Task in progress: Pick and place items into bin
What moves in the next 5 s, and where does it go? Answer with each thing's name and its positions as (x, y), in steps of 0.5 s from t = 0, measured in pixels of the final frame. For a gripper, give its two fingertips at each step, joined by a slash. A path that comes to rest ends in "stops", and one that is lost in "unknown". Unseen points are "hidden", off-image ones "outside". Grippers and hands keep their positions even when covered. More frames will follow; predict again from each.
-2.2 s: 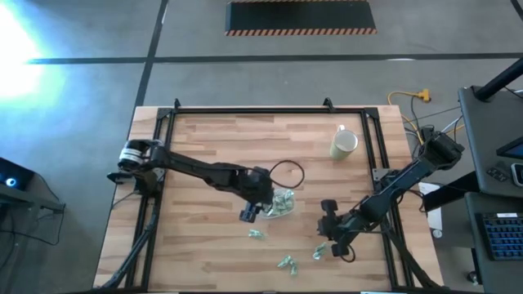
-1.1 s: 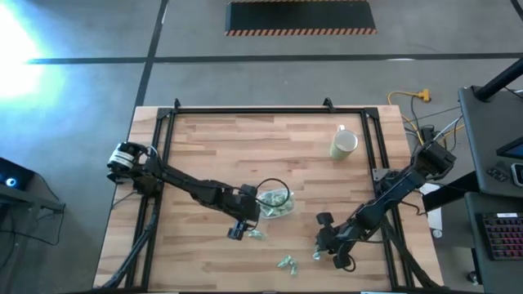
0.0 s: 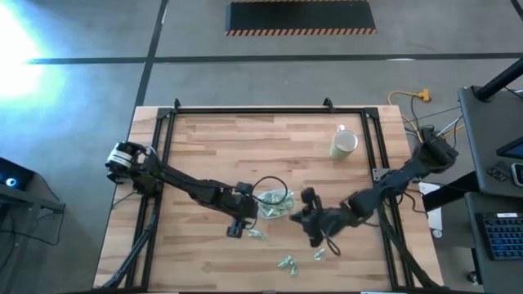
green wrapped candy: (291, 217) (283, 201) stops
green wrapped candy: (256, 234) (256, 234) (256, 234) (256, 234) (255, 235) (254, 234) (248, 223) (261, 206) (264, 205) stops
robot's left gripper: (255, 211)/(252, 222) (244, 202)/(244, 214) (241, 199)/(241, 211) (256, 221)/(253, 233) (257, 227)/(254, 238) (255, 234)/(254, 235) (248, 219)/(248, 219) (261, 201)/(261, 201) (265, 206)/(265, 207) (266, 198)/(265, 207) (265, 206)/(263, 217)
robot's right gripper: (290, 217)/(290, 217) (282, 200)/(282, 200) (282, 203)/(282, 198) (287, 203)/(287, 196) (300, 208)/(299, 203) (302, 210)/(301, 207) (307, 208)/(307, 204) (308, 207)/(308, 204) (308, 207)/(308, 204) (310, 212)/(309, 209) (326, 252)/(325, 249)

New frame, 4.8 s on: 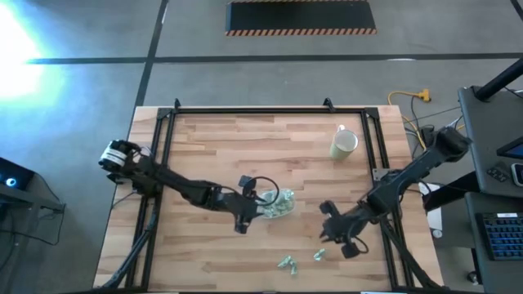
green wrapped candy: (320, 254) (319, 254) (318, 254) (314, 250) (298, 228) (285, 202) stops
robot's left gripper: (266, 201)/(264, 211) (265, 207)/(263, 217) (264, 207)/(262, 217) (264, 207)/(262, 217) (264, 207)/(262, 217) (260, 208)/(258, 219) (260, 209)/(258, 219) (260, 209)/(258, 219) (259, 209)/(257, 220) (267, 237)/(261, 246) (283, 257)/(276, 265)
robot's right gripper: (321, 241)/(320, 238) (321, 256)/(320, 253) (320, 259)/(316, 250) (318, 254)/(317, 252) (295, 226)/(295, 226) (282, 202)/(282, 202) (283, 204)/(283, 204) (283, 206)/(283, 201) (284, 207)/(282, 197) (307, 208)/(306, 199) (317, 216)/(317, 207)

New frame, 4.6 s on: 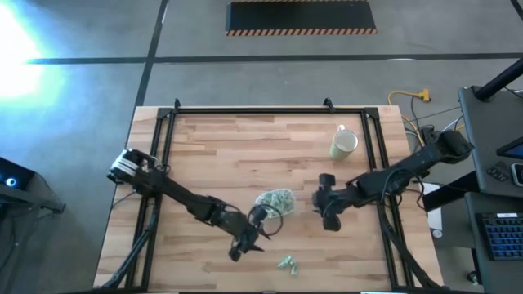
green wrapped candy: (284, 262) (284, 262) (284, 262) (284, 262) (284, 262) (284, 262) hidden hidden hidden (268, 207) (270, 207)
robot's left gripper: (270, 239)/(264, 249) (285, 258)/(277, 266) (288, 260)/(281, 268) (289, 263)/(282, 270) (288, 262)/(281, 269) (286, 263)/(283, 266) (287, 256)/(286, 257) (284, 239)/(283, 240) (282, 222)/(282, 223) (264, 197)/(264, 198) (268, 201)/(267, 209)

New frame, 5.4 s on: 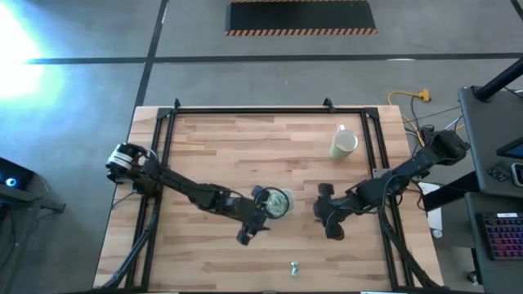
green wrapped candy: (294, 269) (294, 269) (294, 269) (294, 268) (295, 265) (283, 230) (276, 208) stops
robot's left gripper: (275, 217)/(271, 227) (253, 200)/(252, 210) (240, 194)/(240, 204) (240, 195)/(240, 205) (240, 196)/(240, 206) (240, 195)/(240, 205) (240, 195)/(240, 205) (240, 195)/(240, 205) (249, 188)/(249, 199) (236, 153)/(238, 164) (213, 153)/(215, 164)
robot's right gripper: (316, 219)/(314, 210) (307, 250)/(301, 241) (299, 271)/(292, 263) (298, 271)/(292, 265) (297, 267)/(297, 266) (285, 231)/(285, 231) (277, 206)/(277, 206) (277, 207)/(276, 200) (289, 200)/(288, 193) (318, 182)/(318, 174) (339, 173)/(339, 165)

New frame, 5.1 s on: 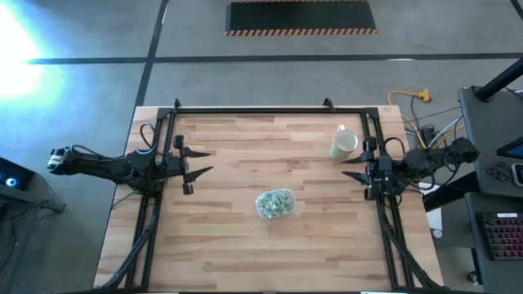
robot's left gripper: (211, 154)/(213, 165) (198, 153)/(200, 164) (199, 154)/(201, 165) (201, 154)/(204, 164) (201, 154)/(204, 164) (202, 155)/(205, 165) (203, 157)/(206, 167) (206, 163)/(208, 173) (209, 166)/(210, 175) stops
robot's right gripper: (341, 172)/(341, 164) (347, 166)/(347, 159) (345, 188)/(344, 182) (342, 183)/(341, 176) (335, 174)/(335, 168) (332, 175)/(332, 169) stops

